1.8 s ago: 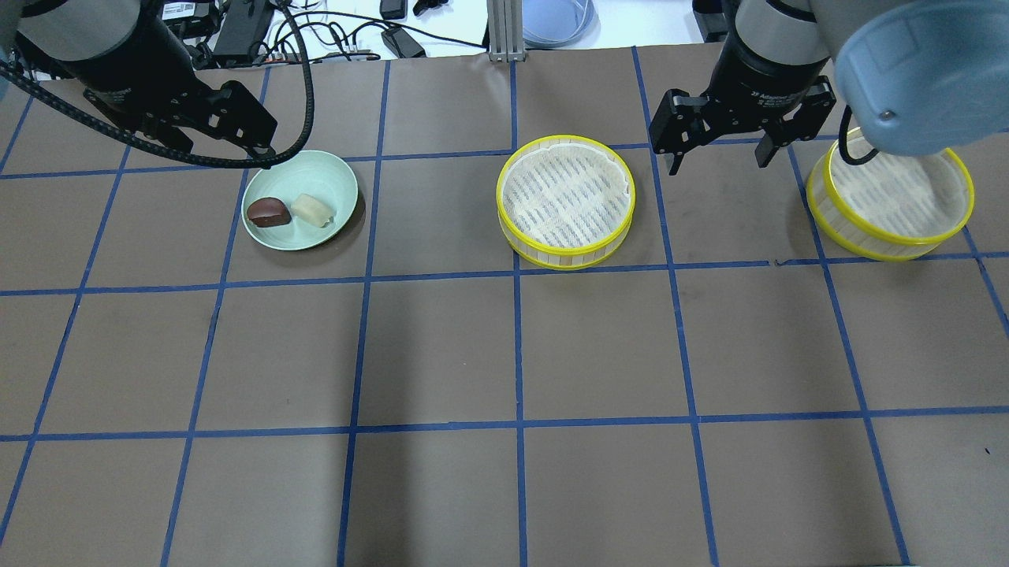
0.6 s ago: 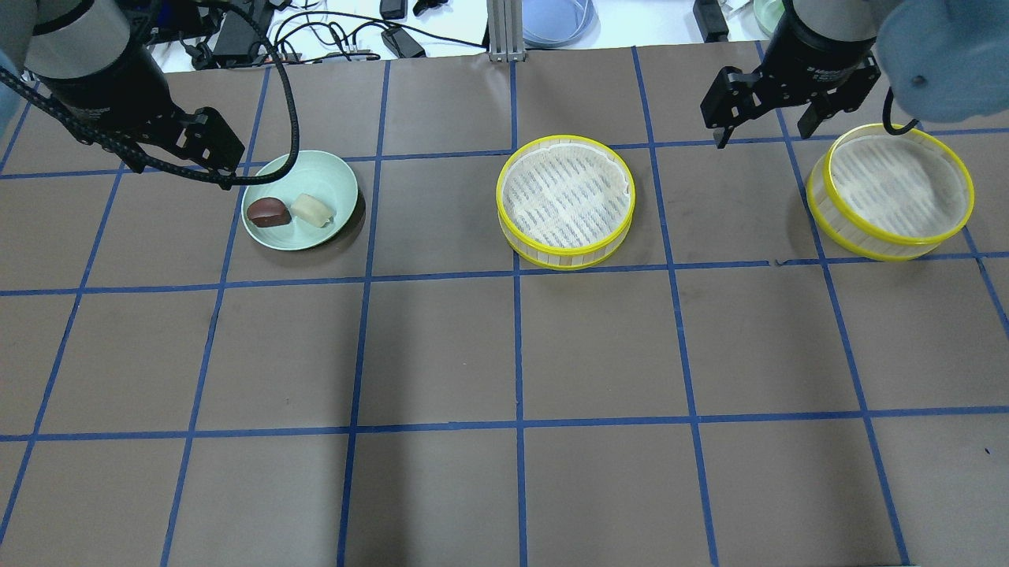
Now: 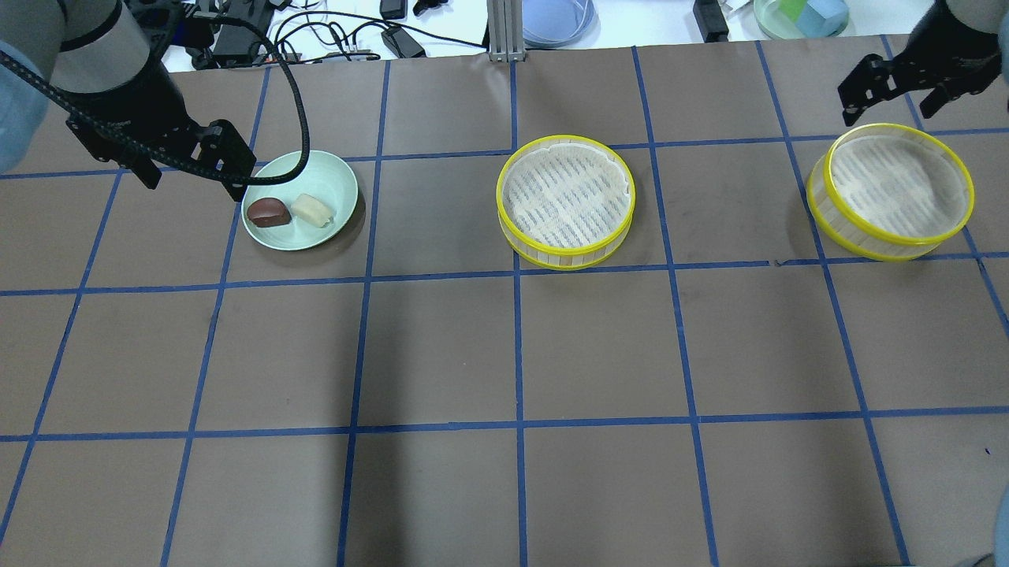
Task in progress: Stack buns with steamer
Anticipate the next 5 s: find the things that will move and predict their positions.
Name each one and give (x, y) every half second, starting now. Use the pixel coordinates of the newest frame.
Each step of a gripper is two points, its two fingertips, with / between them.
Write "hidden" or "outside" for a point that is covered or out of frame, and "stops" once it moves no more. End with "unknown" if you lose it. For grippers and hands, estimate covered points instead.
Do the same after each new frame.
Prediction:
yellow-rimmed steamer basket: (891, 192) (891, 192) (891, 192) (892, 194) (898, 205) (905, 215) (904, 207) (906, 199) (909, 194) (910, 190) (907, 186)
robot's left gripper: (160, 185)/(239, 196) (145, 200)/(222, 204) (164, 205)/(236, 208) (173, 194)/(244, 196) (178, 201)/(248, 202) (192, 212)/(260, 212) (211, 203)/(272, 205) (258, 199)/(309, 204) (279, 195)/(323, 209) (290, 207)/(327, 219) (304, 209)/(311, 211)
robot's right gripper: (845, 120)/(917, 113) (924, 134)/(985, 125) (947, 158)/(1003, 148) (940, 183)/(993, 172) (943, 196)/(987, 188) (957, 197)/(965, 195) (961, 194)/(966, 193) (966, 185)/(971, 184) (973, 178)/(978, 177) stops

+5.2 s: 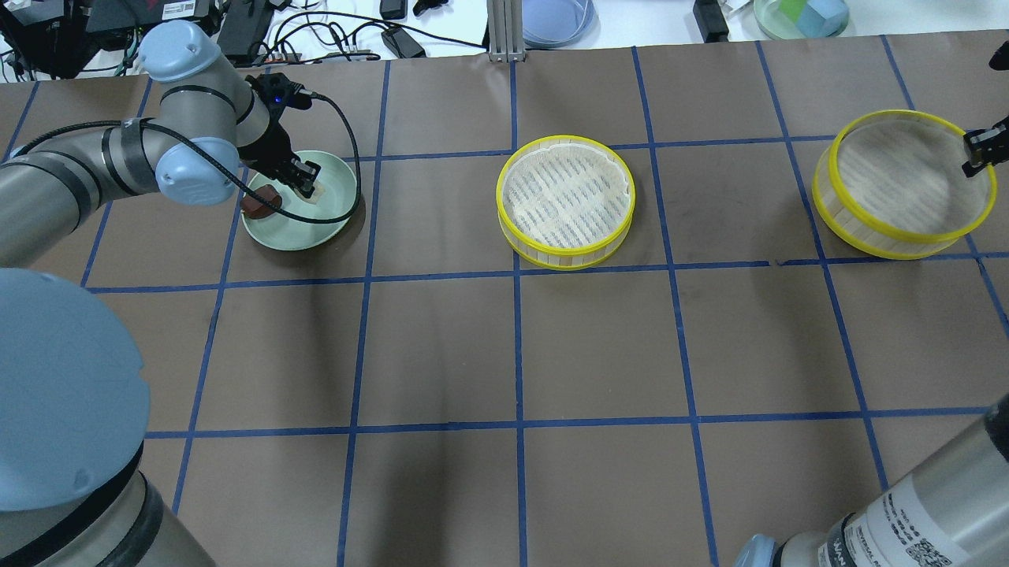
white bun: (309, 186) (393, 149) (503, 154) (518, 156) (533, 158) (542, 156) (542, 156) hidden hidden hidden hidden
yellow-rimmed steamer basket: (905, 184) (895, 173) (874, 162) (853, 156) (832, 150) (787, 138) (685, 139) (603, 143) (588, 156) (576, 170) (569, 178)
robot's left gripper: (304, 192)/(311, 194) (391, 148)/(396, 147) (498, 160)/(503, 158) (537, 189)/(544, 187) (501, 182)/(549, 169) (377, 163)/(432, 165) (283, 163)/(333, 181) (260, 187)/(301, 212) (250, 201)/(288, 228) (249, 200)/(282, 225) (261, 206)/(269, 212)
robot's right gripper: (968, 171)/(974, 170) (963, 161)/(969, 160) (943, 152)/(949, 152) (927, 148)/(933, 148) (910, 144)/(917, 144) (862, 134)/(868, 134) (757, 143)/(763, 143) (673, 156)/(678, 158) (640, 177)/(646, 179) (637, 188)/(642, 189) (636, 195)/(641, 197)

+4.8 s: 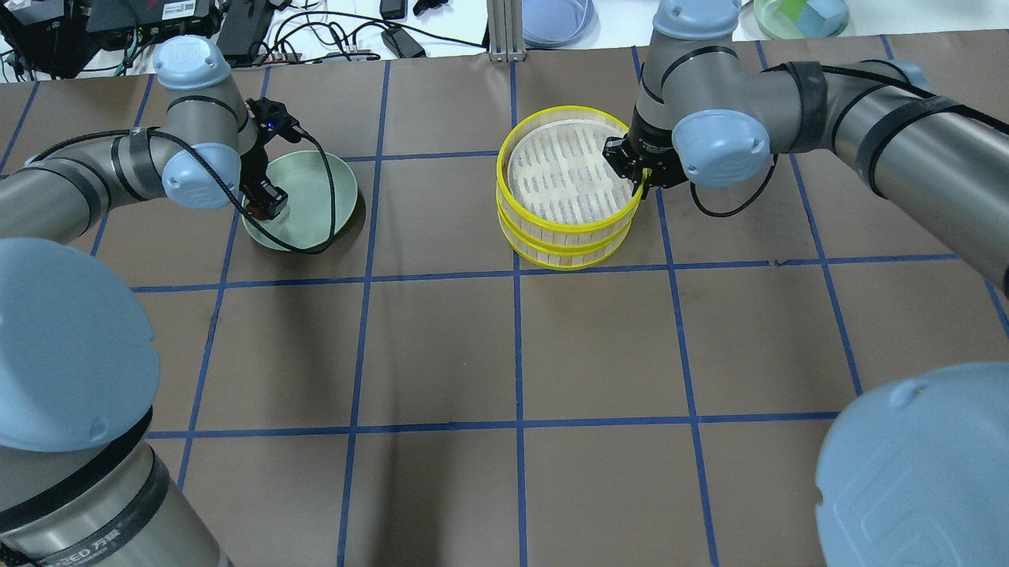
brown bun: (262, 200) (269, 183) (277, 166) (311, 143) (374, 135) (423, 137) (440, 138) (447, 137) (470, 141) (518, 152) (534, 156)
robot's left gripper: (255, 204)/(276, 219) (262, 203)/(266, 206) (269, 176)/(273, 178) (308, 143)/(313, 144) (375, 133)/(380, 133) (421, 136)/(426, 134) (437, 138)/(442, 137) (443, 137)/(448, 135) (462, 140)/(467, 138) (514, 154)/(518, 151) (523, 163)/(540, 153)
robot's right gripper: (637, 194)/(642, 195) (635, 194)/(641, 195) (635, 194)/(641, 196) (636, 196)/(641, 198) (627, 197)/(633, 198) (628, 192)/(635, 194) (634, 190)/(639, 191) (632, 187)/(645, 190) (628, 173)/(668, 180) (668, 151)/(738, 160) (695, 169)/(784, 177)

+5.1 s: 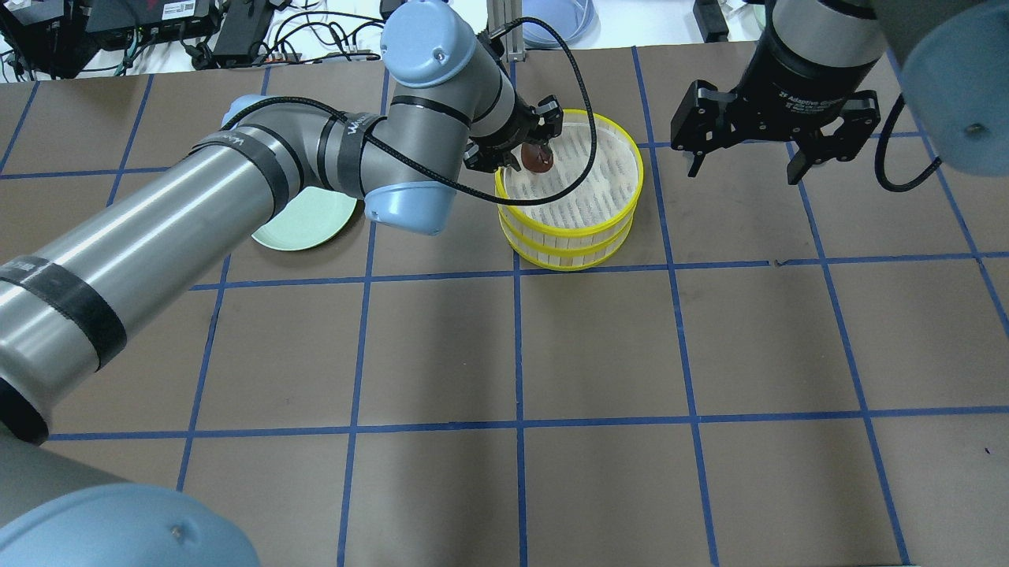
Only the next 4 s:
robot's left gripper: (520, 164)/(543, 151) (496, 142)/(551, 114) (418, 112)/(475, 94) (318, 117)/(380, 107) (218, 169)/(293, 165) (191, 196)/(271, 191) (188, 203)/(269, 198) (192, 210)/(272, 206) (191, 214)/(272, 209)
robot's right gripper: (693, 170)/(783, 177) (684, 170)/(775, 169) (671, 161)/(755, 152) stops

